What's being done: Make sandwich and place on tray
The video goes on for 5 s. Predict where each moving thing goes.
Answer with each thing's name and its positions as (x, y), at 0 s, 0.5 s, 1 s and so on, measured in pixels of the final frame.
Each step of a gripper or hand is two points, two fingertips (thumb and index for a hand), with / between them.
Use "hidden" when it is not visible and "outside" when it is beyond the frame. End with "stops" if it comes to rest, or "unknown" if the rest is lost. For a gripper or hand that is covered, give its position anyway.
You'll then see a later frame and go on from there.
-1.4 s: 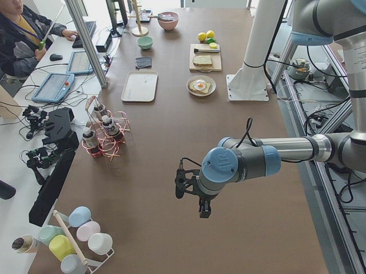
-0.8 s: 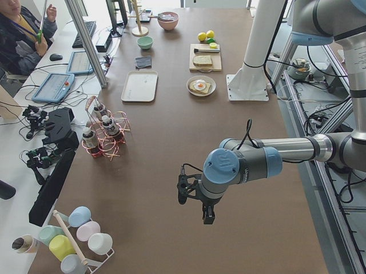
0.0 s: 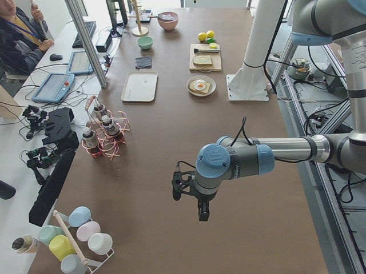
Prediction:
hand on the left: (47, 41)/(54, 42) (39, 44)/(45, 45) (31, 48)/(36, 49) (23, 52)/(28, 52) (25, 62)/(27, 64) (27, 71)/(26, 76) (28, 78)/(25, 85) stops
hand on the right: (32, 9)/(37, 6) (32, 11)/(36, 10) (31, 14)/(35, 13) (31, 16)/(35, 17) (33, 17)/(37, 17) (35, 17)/(40, 17) (36, 17)/(41, 16) (35, 15)/(39, 16) (34, 12)/(36, 15) (34, 9)/(35, 12) (36, 3)/(38, 4)
robot's left gripper: (201, 215)/(201, 192) (191, 206)/(191, 184) (189, 200)/(189, 179) (186, 193)/(187, 172) (190, 189)/(192, 168) (190, 193)/(192, 171) (188, 193)/(192, 172) (185, 192)/(189, 171) stops
robot's right gripper: (196, 4)/outside (196, 5)/outside (196, 5)/outside (195, 5)/(193, 1) (193, 6)/(192, 3) (192, 17)/(190, 14) (191, 33)/(190, 31) (196, 48)/(195, 45) (201, 55)/(200, 53) (201, 57)/(200, 55) (201, 58)/(200, 56)

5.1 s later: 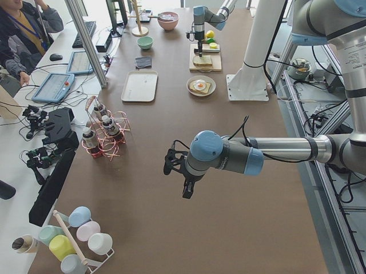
plain bread slice: (202, 60) (202, 60) (202, 60) (199, 59) (197, 60) (197, 67) (197, 74) (198, 79) (199, 81) stops
hand on the left: (28, 78)/(25, 84) (29, 77)/(26, 84) (29, 77)/(26, 83) (26, 72)/(26, 77) (29, 66)/(31, 70) (44, 59)/(48, 61) stops
robot's left gripper: (185, 193)/(189, 172) (185, 193)/(189, 172) (185, 193)/(189, 172) (185, 194)/(189, 172) (186, 194)/(189, 173) (186, 197)/(190, 175) (187, 197)/(190, 176) (186, 197)/(190, 175) (186, 196)/(189, 175) (186, 196)/(189, 175) (178, 181)/(182, 161)
robot's right gripper: (201, 58)/(200, 57) (201, 58)/(201, 57) (201, 58)/(201, 58) (200, 55)/(199, 55) (195, 53)/(195, 53) (196, 61)/(196, 61) (196, 70)/(196, 70) (198, 74)/(198, 74) (201, 77)/(201, 77) (201, 77)/(202, 78) (194, 69)/(198, 70)

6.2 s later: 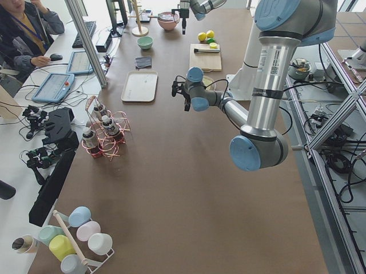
plain bread slice: (201, 83) (201, 83) (201, 83) (201, 83) (201, 83) (201, 83) (200, 82) (199, 81) (197, 79) (183, 74) (166, 74)
round white plate: (201, 86) (201, 86) (201, 86) (201, 86) (201, 86) (201, 86) (200, 85) (199, 84) (197, 81) (183, 77) (166, 76)
bread slice with fried egg: (200, 86) (200, 86) (200, 86) (200, 86) (200, 86) (200, 86) (199, 85) (198, 84) (196, 82) (183, 77) (165, 77)
robot's left gripper: (186, 110)/(187, 98) (192, 102)/(194, 90) (194, 99)/(195, 88) (196, 100)/(197, 90) (197, 101)/(199, 93) (199, 100)/(200, 93) (199, 98)/(200, 96) (199, 96)/(199, 96) (198, 92)/(198, 91) (189, 86)/(189, 86) (170, 86)/(170, 86)
robot's right gripper: (184, 35)/(184, 36) (185, 28)/(184, 27) (186, 22)/(184, 19) (186, 16)/(183, 12) (187, 11)/(184, 6) (187, 9)/(184, 4) stops

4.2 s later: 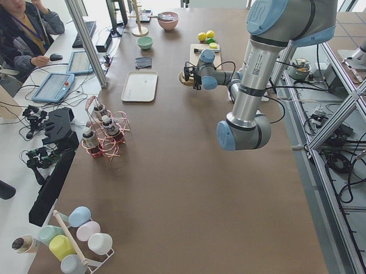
plain bread slice: (193, 75) (175, 74) (160, 75) (149, 79) (139, 82) stops
round white plate: (193, 77) (175, 76) (160, 78) (149, 81) (139, 84) stops
bread slice with fried egg: (192, 78) (174, 77) (160, 78) (149, 82) (138, 85) stops
robot's left gripper: (194, 89)/(194, 88) (182, 85)/(182, 85) (158, 89)/(158, 88) (142, 94)/(142, 94) (141, 95)/(141, 95) (143, 94)/(143, 94) (142, 96)/(141, 90) (146, 102)/(146, 94) (150, 111)/(153, 102) (154, 136)/(161, 125) (169, 175)/(177, 160)

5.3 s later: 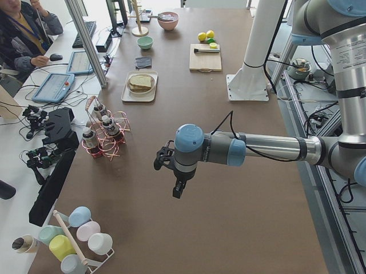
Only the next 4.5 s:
hand on the left: (45, 57)/(49, 59) (45, 57)/(49, 59) (45, 57)/(49, 59) (45, 57)/(49, 59) (45, 57)/(49, 59) (43, 56)/(47, 58) (42, 50)/(46, 52) (45, 32)/(49, 34) (45, 40)/(49, 41) (46, 47)/(49, 48)
hand on the right: (32, 3)/(34, 2) (31, 3)/(34, 2) (31, 3)/(33, 2) (31, 3)/(33, 2) (31, 3)/(33, 2) (31, 3)/(33, 2) (31, 3)/(33, 2) (31, 3)/(33, 2) (35, 6)/(38, 5) (39, 9)/(44, 8)
robot's left gripper: (178, 195)/(186, 178) (189, 207)/(195, 187) (186, 203)/(191, 182) (184, 199)/(189, 178) (182, 194)/(187, 174) (183, 194)/(187, 174) (184, 194)/(189, 174) stops
robot's right gripper: (185, 6)/(182, 0) (187, 5)/outside (189, 4)/outside stops

